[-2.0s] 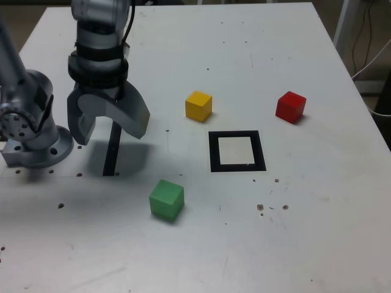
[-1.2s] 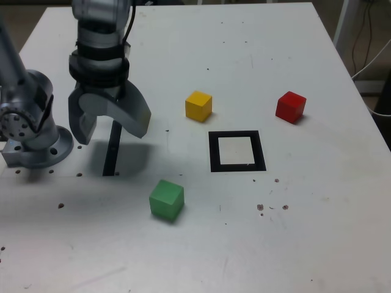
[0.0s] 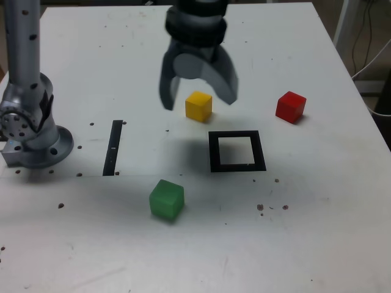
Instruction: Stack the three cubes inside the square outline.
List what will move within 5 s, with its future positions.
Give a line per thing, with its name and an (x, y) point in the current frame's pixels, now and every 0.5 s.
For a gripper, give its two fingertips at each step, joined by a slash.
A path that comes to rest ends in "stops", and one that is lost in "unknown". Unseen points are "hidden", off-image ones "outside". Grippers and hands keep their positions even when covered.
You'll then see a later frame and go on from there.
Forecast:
red cube: (291, 107) (291, 107) (291, 107) (291, 107) (291, 107) (291, 107) (290, 107) (289, 107) (286, 106) (282, 103) (264, 94)
gripper: (228, 117)/(174, 103) (272, 107)/(219, 92) (309, 99)/(258, 86) (315, 99)/(266, 86) (317, 105)/(271, 84) (315, 111)/(272, 87) (311, 125)/(272, 99) (291, 120)/(272, 106) (290, 119)/(275, 108) (289, 119)/(274, 108) (280, 105)/(262, 96)

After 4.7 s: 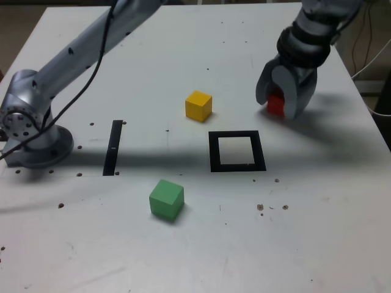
red cube: (280, 102) (253, 88) (239, 93) (236, 114) (236, 138) (237, 145) stops
gripper: (289, 116)/(273, 105) (266, 101)/(247, 93) (247, 106)/(226, 101) (248, 129)/(227, 124) (246, 151)/(225, 147) (272, 163)/(222, 153) (264, 155)/(213, 144) (242, 111)/(191, 103) (233, 86)/(185, 78) (232, 86)/(186, 71) (232, 91)/(190, 70)

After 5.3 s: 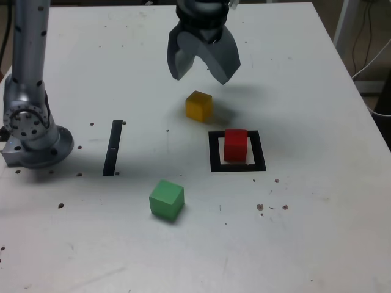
yellow cube: (199, 106) (199, 106) (199, 106) (198, 106) (193, 104) (194, 101) (207, 97) (227, 114) (235, 123) (238, 126) (236, 128)
gripper: (228, 96)/(186, 74) (224, 116)/(185, 94) (215, 119)/(185, 102) (201, 113)/(186, 104) (203, 112)/(188, 104) (205, 106)/(189, 97) (218, 100)/(199, 94) (237, 119)/(217, 114) (245, 129)/(225, 123) (248, 131)/(229, 126) (272, 139)/(222, 125)

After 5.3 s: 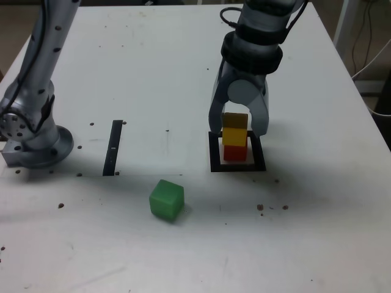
green cube: (167, 200) (167, 200) (167, 200) (167, 200) (167, 200) (167, 200) (167, 200) (167, 200) (167, 200) (167, 200) (167, 179)
gripper: (272, 140)/(220, 126) (256, 123)/(201, 109) (216, 132)/(160, 117) (204, 163)/(146, 142) (203, 180)/(144, 158) (198, 193)/(140, 165) (198, 197)/(142, 167) (196, 221)/(143, 190) (189, 231)/(144, 203) (164, 218)/(146, 208) (164, 218)/(146, 207)

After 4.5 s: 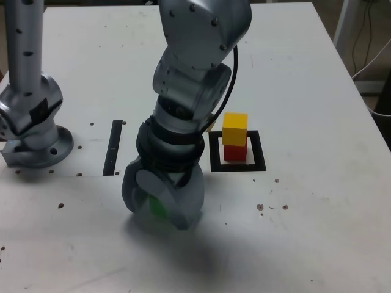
green cube: (167, 200) (167, 179) (168, 159) (181, 137) (214, 114) (224, 108) (228, 106) (232, 104) (234, 110) (236, 113) (236, 114)
gripper: (164, 218)/(146, 208) (164, 218)/(146, 207) (159, 199)/(141, 188) (187, 154)/(167, 145) (224, 132)/(202, 127) (242, 126)/(221, 121) (242, 121)/(222, 116) (240, 123)/(220, 118) (252, 131)/(221, 123) (270, 141)/(216, 125) (270, 120)/(212, 105)

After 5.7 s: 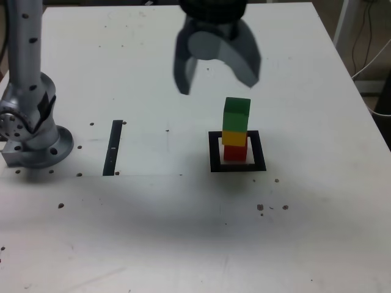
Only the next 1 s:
gripper: (251, 99)/(193, 85) (188, 108)/(132, 94) (146, 134)/(92, 122)

